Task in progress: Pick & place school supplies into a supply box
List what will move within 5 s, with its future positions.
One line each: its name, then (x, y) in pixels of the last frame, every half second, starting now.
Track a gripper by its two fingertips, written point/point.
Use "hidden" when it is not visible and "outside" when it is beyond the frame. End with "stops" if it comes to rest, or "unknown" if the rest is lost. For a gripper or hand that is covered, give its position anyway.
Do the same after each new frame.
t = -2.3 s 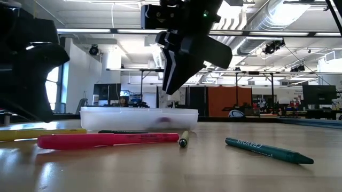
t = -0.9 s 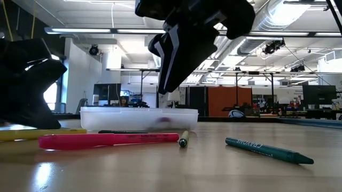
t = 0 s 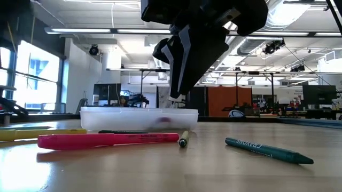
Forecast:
black pen: (123, 132) (123, 132) (123, 132) (123, 132) (123, 132) (123, 132) (123, 132) (124, 131) (128, 123) (137, 117) (147, 111)
robot's left gripper: outside outside outside outside (18, 56)/(22, 57) (44, 59)/(48, 61) (57, 63)/(61, 65) (57, 63)/(61, 65) (57, 63)/(61, 66) stops
robot's right gripper: (182, 94)/(175, 95) (175, 91)/(169, 93) (174, 87)/(167, 90) (139, 73)/(135, 77) (126, 105)/(127, 103) (128, 121)/(130, 120) (128, 120)/(130, 119) (129, 146)/(131, 143) (132, 134)/(132, 134) (144, 80)/(144, 80) (158, 113)/(158, 112)

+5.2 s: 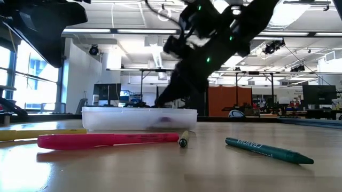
dark teal crayon: (269, 151) (269, 151) (269, 151) (269, 151) (263, 151) (258, 151) (252, 151) (248, 151) (192, 108) (161, 79) (164, 81)
robot's left gripper: (54, 64)/(58, 66) (54, 64)/(58, 66) (53, 64)/(57, 67) (53, 64)/(57, 67) (53, 64)/(56, 67) (52, 64)/(56, 67) (52, 64)/(56, 67) (52, 64)/(56, 67) (46, 66)/(49, 69) stops
robot's right gripper: (155, 104)/(156, 103) (215, 43)/(205, 46) (299, 93)/(264, 96) (293, 142)/(249, 135) (291, 165)/(251, 159) (271, 162)/(254, 159) (256, 155)/(251, 154) (259, 179)/(249, 177) (188, 108)/(187, 108) (151, 75)/(150, 75) (160, 80)/(159, 79)

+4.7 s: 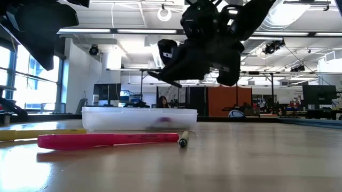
dark teal crayon: (165, 79) (161, 86) (154, 99) hidden hidden hidden hidden hidden hidden hidden hidden
crayon with pale green wrapper: (184, 139) (184, 139) (184, 139) (184, 139) (184, 139) (188, 138) (193, 137) (146, 70) (151, 109) hidden hidden
pink highlighter: (108, 140) (108, 140) (108, 140) (108, 140) (108, 140) (110, 136) (112, 130) (108, 131) stops
yellow highlighter: (35, 134) (35, 134) (35, 134) (35, 134) (35, 134) (32, 132) (29, 129) stops
translucent plastic supply box: (139, 119) (139, 119) (139, 119) (139, 119) (139, 119) (144, 119) (149, 119) stops
robot's left gripper: (47, 66)/(50, 69) (50, 65)/(53, 68) (51, 66)/(55, 68) (51, 66)/(55, 68) (55, 65)/(58, 68) (55, 64)/(59, 67) (55, 64)/(58, 67) (55, 64)/(58, 66) (55, 64)/(58, 66) (57, 63)/(60, 66) (69, 61)/(73, 63)
robot's right gripper: (161, 79)/(160, 79) (155, 81)/(155, 81) (153, 99)/(152, 99) (161, 85)/(151, 85) (191, 132)/(168, 124) (202, 160)/(185, 156) (198, 141)/(194, 141) (144, 73)/(143, 72) (152, 108)/(150, 106) (135, 85)/(137, 85) (107, 101)/(116, 99)

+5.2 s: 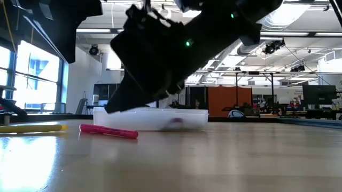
pink highlighter: (108, 131) (108, 131) (110, 115) (124, 84) (144, 92) (151, 110) hidden hidden hidden hidden hidden
yellow highlighter: (29, 129) (29, 129) (19, 129) (10, 129) (15, 129) stops
translucent plastic supply box: (151, 119) (150, 119) (148, 119) (144, 119) stops
robot's left gripper: (69, 59)/(73, 62) (67, 60)/(70, 62) (68, 60)/(71, 62) (66, 60)/(69, 62) (64, 60)/(67, 63) (64, 60)/(67, 63) (30, 59)/(33, 62) outside outside outside outside
robot's right gripper: (108, 110)/(119, 108) (113, 136)/(122, 133) (115, 144)/(116, 144) (136, 60)/(137, 60) (149, 106)/(149, 106) (137, 105)/(139, 103) (105, 70)/(106, 71) (98, 58)/(100, 62) stops

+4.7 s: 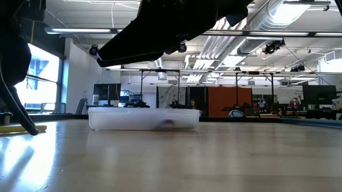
yellow highlighter: (15, 129) (15, 129) (49, 125) (56, 125) stops
green pencil: hidden hidden hidden (35, 146) (75, 140) (75, 140) (72, 140) (74, 139) (130, 118) hidden hidden
robot's left gripper: outside outside outside outside (52, 94)/(43, 92) (33, 71)/(28, 70) (33, 71)/(28, 71) (32, 71)/(27, 71) (30, 71)/(26, 71) (30, 70)/(26, 71) (29, 82)/(27, 83)
robot's right gripper: (99, 56)/(99, 61) (99, 56)/(99, 61) (102, 57)/(102, 64) (128, 28)/(120, 42) (106, 87)/(104, 84) (85, 137)/(88, 131) (91, 188)/(92, 179) (91, 162)/(91, 162) (148, 94)/(148, 94) (146, 110)/(146, 109) (133, 102)/(134, 96)

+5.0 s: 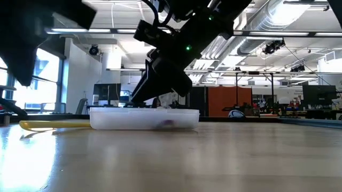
yellow highlighter: (56, 125) (56, 125) (56, 125) (56, 125) (56, 125) (56, 125) (54, 126) (51, 126) (49, 127) (57, 126) (59, 127)
robot's left gripper: (29, 82)/(27, 83) (18, 59)/(17, 61) (21, 86)/(24, 87) (43, 94)/(51, 97) (53, 80)/(60, 78) (61, 94)/(68, 93) (54, 123)/(63, 123) (52, 128)/(60, 129) (59, 128)/(61, 128) (65, 112)/(67, 112) (53, 118)/(59, 118)
robot's right gripper: (133, 102)/(134, 96) (139, 103)/(140, 95) (135, 100)/(137, 93) (132, 98)/(133, 93) (130, 96)/(132, 91) (128, 95)/(130, 91) (128, 95)/(130, 91) (128, 95)/(130, 92) (126, 94)/(129, 91) (121, 79)/(123, 76) (94, 55)/(97, 56)

